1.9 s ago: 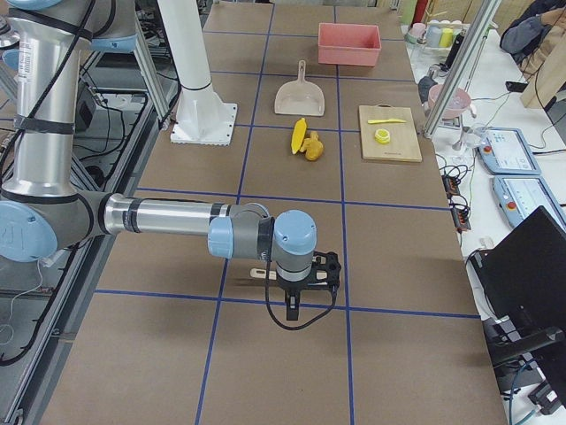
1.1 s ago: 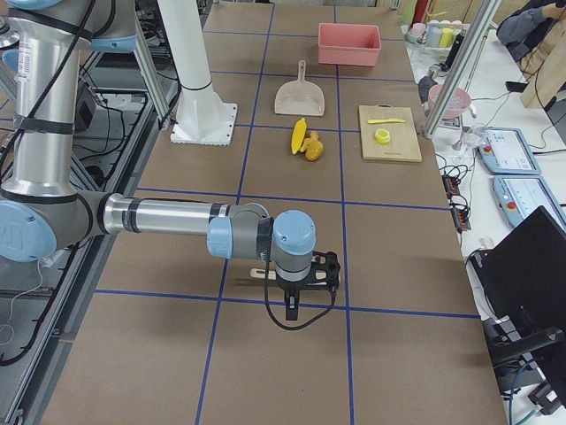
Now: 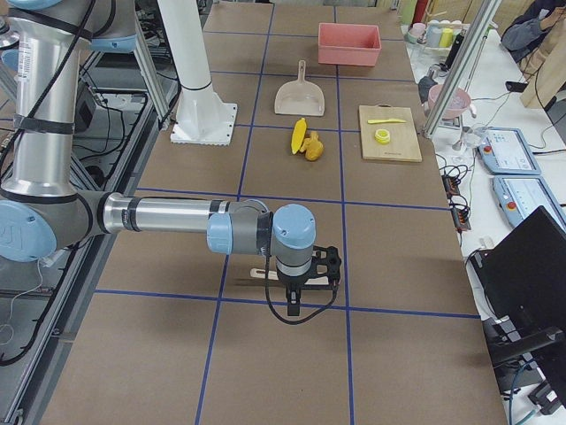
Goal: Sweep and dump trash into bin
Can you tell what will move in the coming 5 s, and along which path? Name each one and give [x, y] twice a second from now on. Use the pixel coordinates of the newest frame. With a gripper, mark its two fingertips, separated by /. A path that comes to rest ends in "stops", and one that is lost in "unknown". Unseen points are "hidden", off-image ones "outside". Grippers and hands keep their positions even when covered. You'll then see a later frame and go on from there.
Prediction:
robot's left gripper: outside outside [337, 2]/[331, 8] [330, 29]/[319, 35] [315, 53]/[299, 58] [317, 60]/[299, 62] [318, 68]/[300, 68] [312, 72]/[295, 71] [310, 74]/[293, 72] [309, 78]/[292, 76] [308, 81]/[292, 79]
robot's right gripper: [293, 277]/[293, 309] [278, 279]/[277, 310] [269, 271]/[268, 300] [259, 275]/[256, 303] [272, 266]/[270, 293] [272, 263]/[271, 289] [270, 265]/[268, 290] [269, 270]/[267, 287] [269, 271]/[268, 285] [269, 272]/[268, 283] [271, 269]/[271, 277]

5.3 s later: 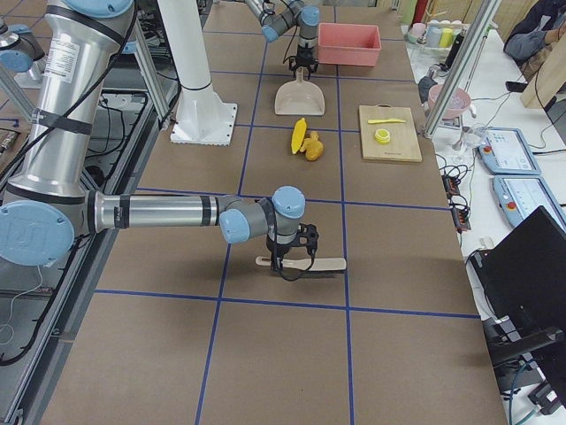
beige hand brush: [304, 265] [312, 232] [319, 208] [324, 199] [328, 191] [324, 182] [321, 171] [317, 159] [310, 150] [301, 143] [304, 146]
beige dustpan: [300, 95] [301, 94] [304, 92] [309, 89] [314, 88] [311, 93] [309, 96] [307, 99] stops
robot's left gripper: [307, 81]/[293, 80] [304, 81]/[294, 80] [304, 76]/[298, 76] [308, 69]/[302, 69] [313, 72]/[307, 71] [314, 76]/[308, 76] [312, 80]/[306, 79] stops
robot's right gripper: [275, 258]/[275, 266] [279, 231]/[279, 238] [291, 203]/[292, 210] [294, 195]/[295, 202] [297, 191]/[299, 198] [293, 186]/[295, 193] [291, 178]/[293, 185] [284, 154]/[285, 162] [277, 150]/[277, 157] [272, 142]/[272, 148] [279, 137]/[279, 144]

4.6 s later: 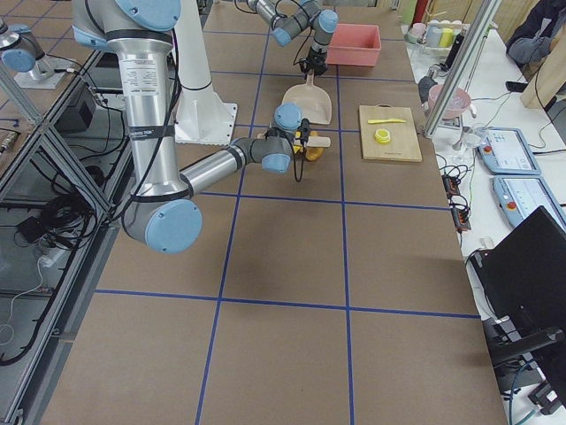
beige hand brush: [298, 141] [306, 149] [303, 151] [294, 151] [291, 146] [290, 139] [289, 131] [291, 125] [294, 118] [300, 112] [295, 117]
yellow toy corn cob: [298, 135] hidden hidden [297, 134] hidden hidden hidden hidden [280, 133] [281, 133] hidden
brown toy potato: [314, 151] [314, 151] [315, 148] [315, 145] [315, 140] [315, 134] [314, 127] [315, 119] [316, 111] stops
tan toy ginger root: [310, 142] hidden hidden [309, 138] [307, 134] [306, 128] [304, 123] hidden hidden [301, 126] [301, 125]
robot's right gripper: [272, 136]/[272, 142] [281, 144]/[281, 150] [279, 158]/[279, 165] [270, 151]/[270, 157] [264, 145]/[264, 152] [262, 135]/[262, 141] [264, 126]/[264, 132] [268, 119]/[268, 125] [270, 112]/[270, 118] [273, 104]/[273, 110] [278, 116]/[277, 122]

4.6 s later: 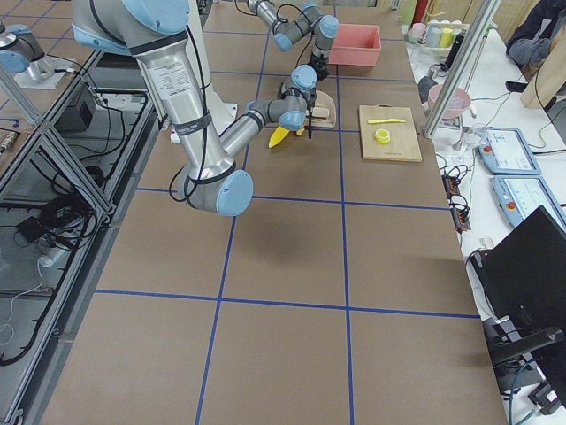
beige hand brush: [302, 110] [292, 120] [282, 131] [270, 134] [258, 131] [247, 130] [241, 127] [251, 122] [260, 117] [270, 119] [281, 127]
robot's right gripper: [277, 104]/[276, 110] [274, 123]/[273, 129] [261, 126]/[259, 132] [247, 121]/[245, 126] [238, 114]/[235, 120] [226, 111]/[222, 117] [219, 111]/[215, 116] [230, 105]/[227, 110] [242, 99]/[239, 104] [253, 99]/[250, 104] [264, 108]/[261, 113]

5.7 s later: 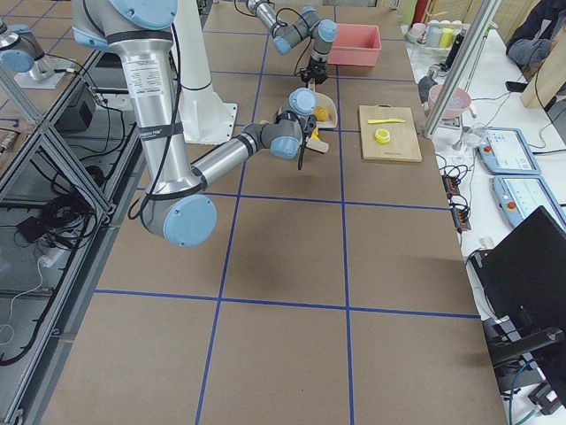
beige hand brush: [297, 138] [301, 142] [293, 138] [284, 134] [278, 131] [286, 134] [291, 134] [296, 132] [299, 130] [302, 126] [304, 123]
yellow toy corn cob: hidden [304, 134] [306, 134] [307, 134] [309, 135] [310, 135] [312, 134] [315, 132] stops
robot's right gripper: [277, 128]/[275, 135] [274, 135]/[273, 141] [259, 131]/[258, 137] [254, 124]/[253, 129] [255, 122]/[254, 128] [265, 128]/[263, 134] [272, 127]/[270, 133] [275, 124]/[273, 129] [277, 120]/[276, 126] [278, 116]/[276, 122] [281, 112]/[280, 118]

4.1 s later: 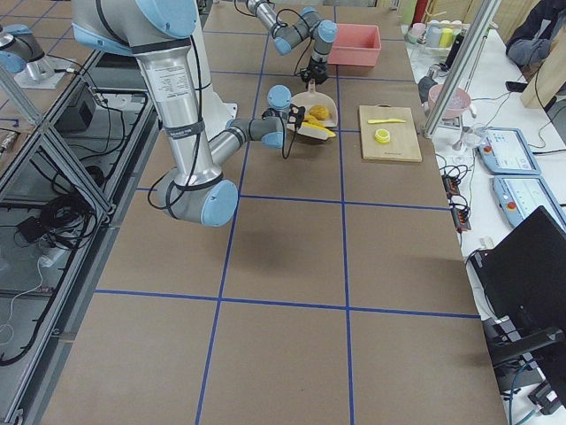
beige hand brush: [300, 129] [302, 126] [304, 122] [304, 123] [298, 135] [295, 140] [292, 139] [296, 133] [301, 127] [303, 124] [305, 122]
yellow toy corn cob: [316, 130] [314, 130] [312, 129] [312, 130] [317, 135] [319, 136] [319, 133] [322, 126] [323, 122] [325, 121] [329, 122]
robot's right gripper: [277, 120]/[276, 126] [279, 115]/[277, 121] [282, 112]/[280, 117] [285, 112]/[283, 118] [276, 130]/[275, 136] [268, 138]/[267, 144] [270, 133]/[269, 139] [276, 124]/[275, 130] [279, 121]/[278, 126] stops

